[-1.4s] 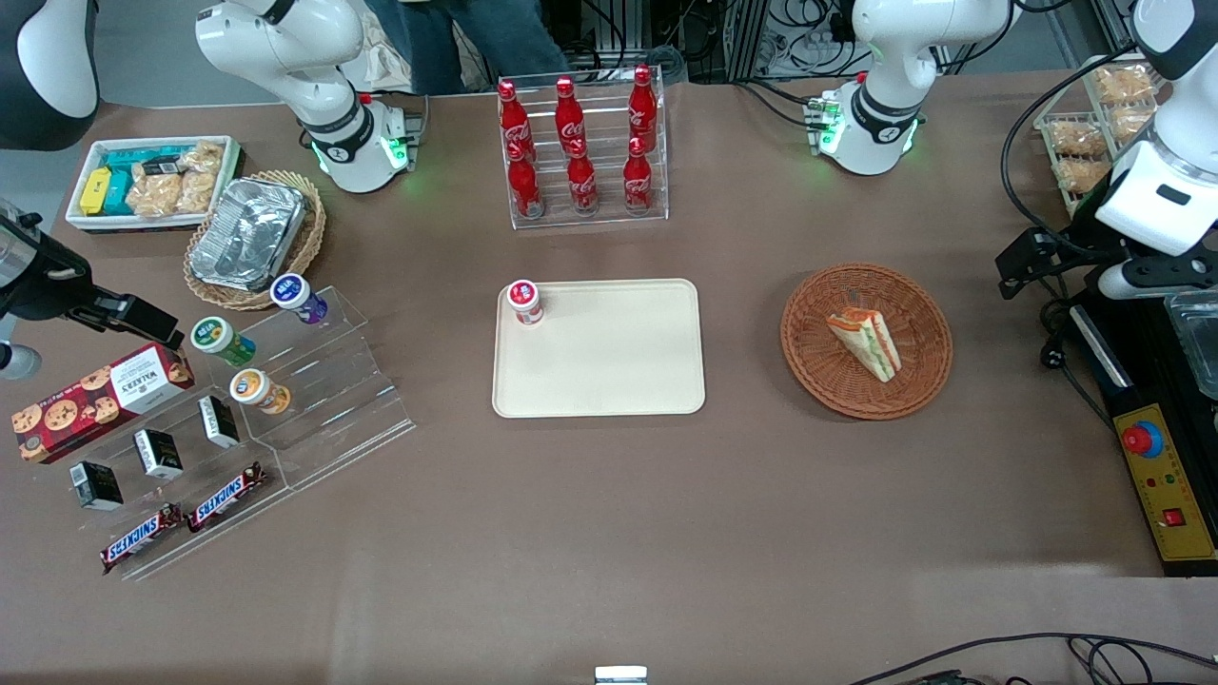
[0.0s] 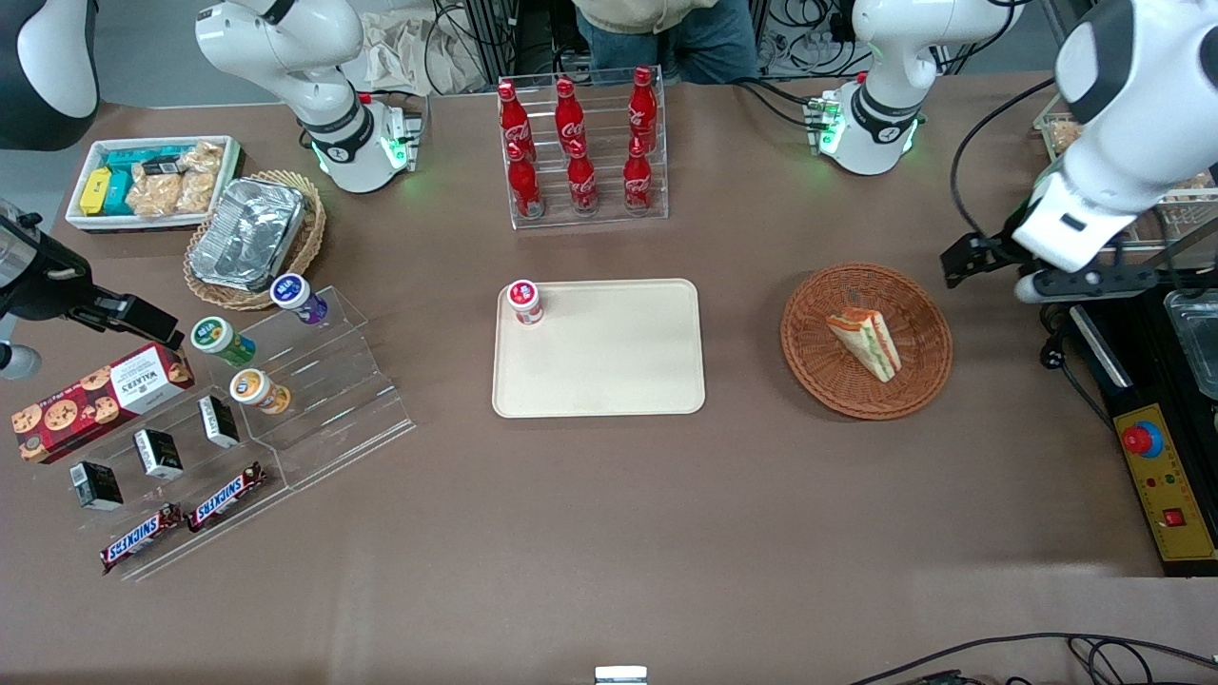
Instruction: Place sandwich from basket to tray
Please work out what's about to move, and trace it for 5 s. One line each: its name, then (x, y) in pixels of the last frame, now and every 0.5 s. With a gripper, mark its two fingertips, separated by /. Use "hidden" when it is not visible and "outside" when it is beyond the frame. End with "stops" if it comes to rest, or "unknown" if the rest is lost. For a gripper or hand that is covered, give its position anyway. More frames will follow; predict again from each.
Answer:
wrapped triangular sandwich: (866, 342) (866, 342) (866, 342) (866, 342) (866, 342) (869, 344) (898, 330) (932, 312) (898, 303) (866, 306) (794, 328)
gripper: (952, 281)/(1019, 276) (913, 311)/(967, 292) (890, 328)/(935, 303) (872, 345)/(910, 316) (851, 352)/(885, 322) (860, 348)/(876, 333) (902, 327)/(912, 318) (930, 305)/(938, 300) (890, 294)/(900, 289) (860, 295)/(870, 292) (797, 303)/(808, 302)

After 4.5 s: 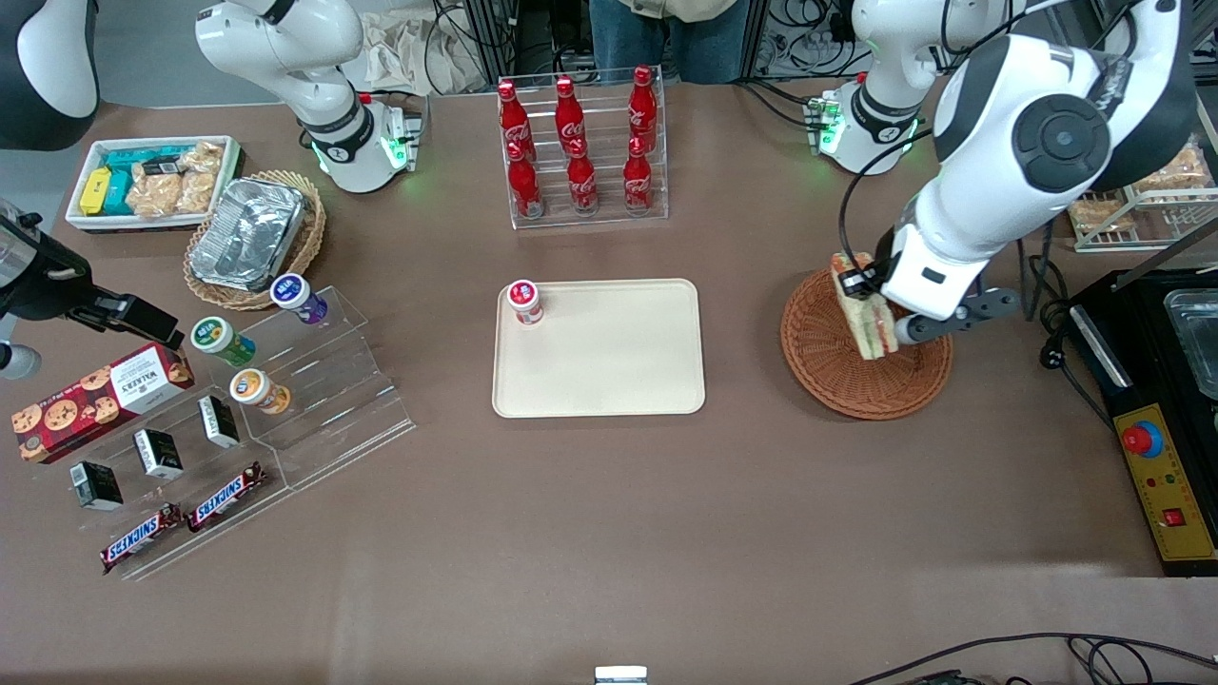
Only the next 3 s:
wrapped triangular sandwich: (866, 306) (794, 328) (728, 341) (688, 345) (675, 350) stops
gripper: (860, 295)/(870, 292) (798, 303)/(808, 302) (715, 314)/(724, 314) (672, 317)/(681, 318) (666, 330)/(674, 331) (658, 345)/(691, 349) (744, 382)/(806, 381)

